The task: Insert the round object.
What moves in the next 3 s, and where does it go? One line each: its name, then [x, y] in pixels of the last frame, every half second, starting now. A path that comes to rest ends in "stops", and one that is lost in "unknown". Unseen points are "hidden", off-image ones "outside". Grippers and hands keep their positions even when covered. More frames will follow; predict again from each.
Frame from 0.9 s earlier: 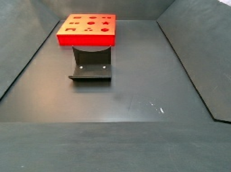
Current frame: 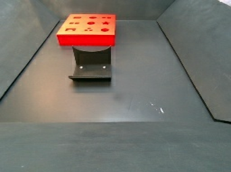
green round peg: hidden hidden hidden [100, 1] [94, 3] [89, 7] [88, 10]

